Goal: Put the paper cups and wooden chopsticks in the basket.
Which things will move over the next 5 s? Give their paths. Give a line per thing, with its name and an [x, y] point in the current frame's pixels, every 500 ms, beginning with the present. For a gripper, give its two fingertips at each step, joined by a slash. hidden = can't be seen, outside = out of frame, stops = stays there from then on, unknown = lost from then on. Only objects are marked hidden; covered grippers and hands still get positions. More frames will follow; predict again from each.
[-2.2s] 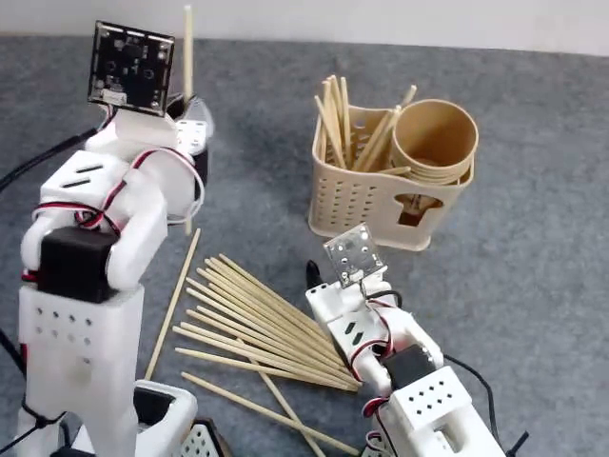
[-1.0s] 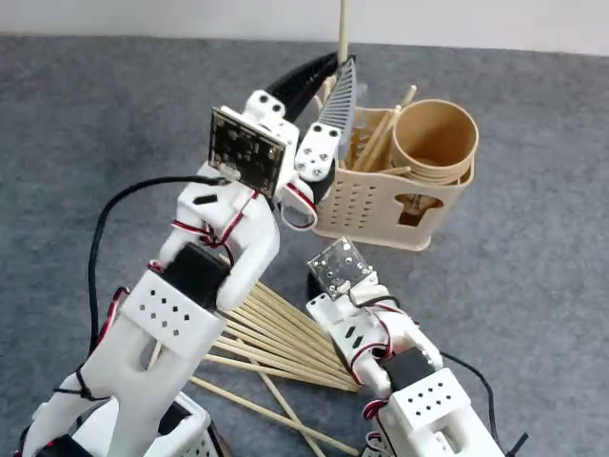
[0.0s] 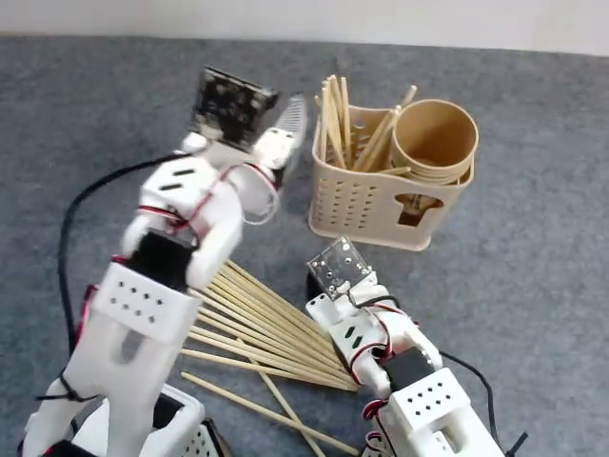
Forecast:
wooden chopstick: hidden [172, 307] [172, 307] [172, 307] [163, 299] hidden hidden hidden [227, 95] hidden [365, 49]
wooden chopstick: [265, 328] [265, 328] [265, 328] [265, 328] [240, 347] [253, 348] [266, 350] [271, 351] [252, 350] [263, 350] [258, 350]
left gripper: [270, 95]/[299, 96] [164, 155]/[191, 157] [150, 219]/[176, 221] [158, 284]/[185, 285] [160, 284]/[175, 286] [157, 237]/[171, 239] [154, 190]/[167, 192] [167, 136]/[178, 138] [241, 58]/[253, 59] [319, 0]/[332, 0] [359, 4]/[373, 4]

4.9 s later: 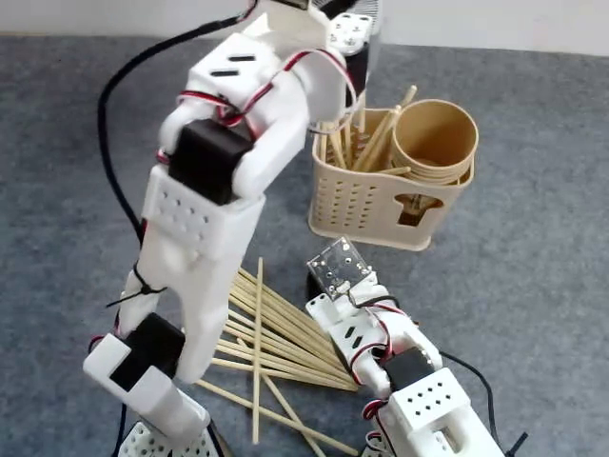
wooden chopstick: [364, 38] [367, 92] [370, 146] [371, 179] stops
left gripper: [362, 0]/[374, 0] [346, 18]/[369, 21] [331, 37]/[364, 42] [293, 70]/[330, 76] [223, 125]/[253, 129] [152, 180]/[175, 181] [116, 225]/[134, 224] [103, 264]/[116, 261] [104, 268]/[118, 265] stops
right gripper: [311, 273]/[331, 266] [311, 273]/[331, 266] [311, 273]/[331, 266] [312, 273]/[332, 265] [314, 271]/[334, 264] [316, 270]/[336, 263] [319, 271]/[339, 265] [323, 274]/[344, 268] [319, 293]/[341, 285] [300, 303]/[323, 295] [266, 314]/[290, 304]

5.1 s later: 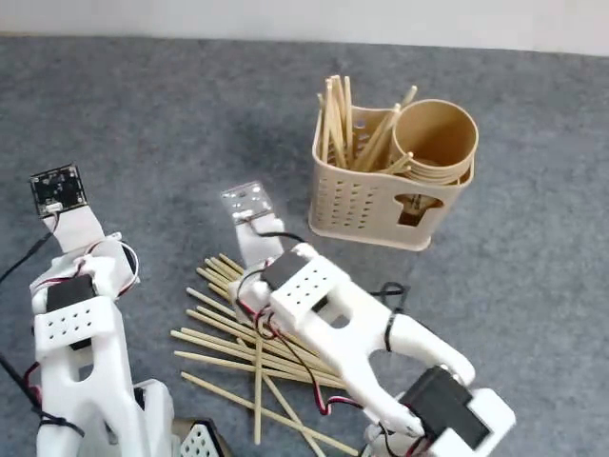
wooden chopstick: [260, 350] [256, 350] [287, 347] [292, 325] [295, 298] [309, 257] [322, 221] [354, 148] [381, 82] [380, 70] hidden
right gripper: [259, 316]/[283, 307] [255, 316]/[278, 307] [264, 315]/[272, 310] [270, 294]/[278, 290] [277, 269]/[285, 266] [282, 206]/[293, 201] [296, 170]/[309, 166] [349, 94]/[367, 93] [385, 27]/[401, 27] [377, 23]/[394, 21] [358, 61]/[380, 55]

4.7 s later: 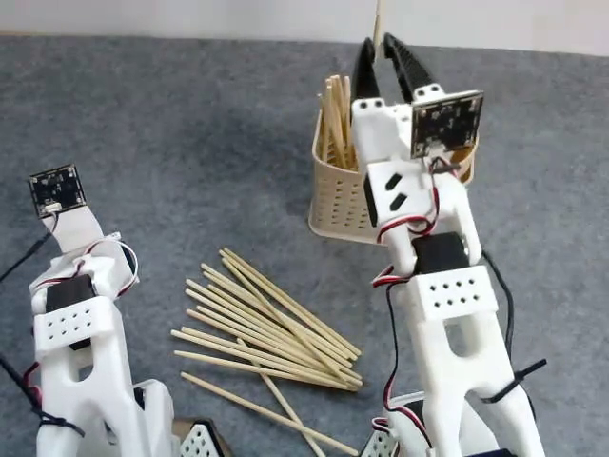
wooden chopstick: [374, 81] hidden hidden [371, 173] stops
wooden chopstick: [292, 302] [292, 302] [292, 302] [292, 302] [292, 302] [292, 303] [293, 304] [297, 298] [293, 277] [299, 232] [314, 190]
wooden chopstick: [287, 306] [287, 306] [287, 306] [287, 306] [287, 306] [287, 306] [289, 307] [295, 300] [292, 279] [297, 234] [312, 192]
right gripper: [368, 39]/[387, 35] [352, 76]/[376, 68] [329, 125]/[356, 113] [282, 222]/[307, 209] [268, 282]/[290, 268] [274, 306]/[291, 293] [285, 309]/[294, 301] [289, 299]/[297, 293] [284, 277]/[293, 270] [291, 232]/[304, 226] [304, 184]/[318, 177]

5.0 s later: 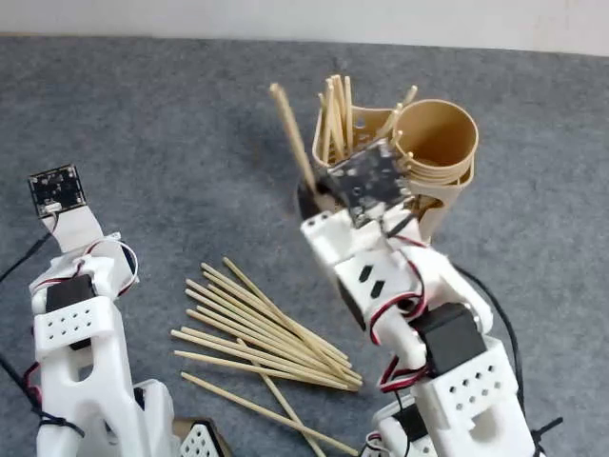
wooden chopstick: [314, 190] [353, 112] [382, 78] [366, 96] [354, 143] [352, 154] stops
wooden chopstick: [312, 192] [351, 114] [381, 80] [366, 101] [368, 157] hidden hidden [369, 169] stops
left gripper: [102, 269]/[115, 267] [102, 269]/[115, 267] [102, 269]/[115, 267] [103, 271]/[116, 268] [103, 271]/[116, 268] [103, 271]/[116, 268] [96, 274]/[109, 271] [89, 277]/[102, 273] [85, 278]/[98, 275] [78, 281]/[90, 276] [73, 282]/[86, 277]
right gripper: [304, 184]/[318, 177] [341, 98]/[359, 97] [373, 64]/[391, 65] [358, 88]/[373, 88] [355, 109]/[375, 104] [334, 160]/[359, 151] [295, 268]/[315, 253] [268, 359]/[282, 339] [265, 399]/[277, 376] [270, 411]/[280, 386] [274, 413]/[284, 388]

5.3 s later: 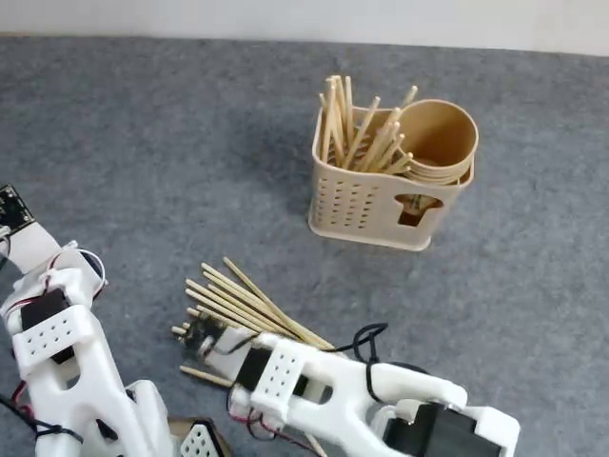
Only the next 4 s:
wooden chopstick: [270, 398] [267, 363] [266, 364] stops
wooden chopstick: [287, 408] [288, 398] [281, 356] [279, 310] [269, 269] [286, 209] [336, 131] [395, 70] [434, 49]
wooden chopstick: [265, 368] [267, 380] [264, 333] [263, 276] [257, 228] [284, 170] [348, 96] [414, 46] [453, 32]
right gripper: [277, 404]/[286, 383] [280, 394]/[287, 385] [272, 350]/[281, 343] [267, 298]/[278, 293] [262, 263]/[275, 257] [281, 204]/[296, 201] [329, 122]/[347, 123] [390, 57]/[410, 63] [432, 33]/[451, 41]

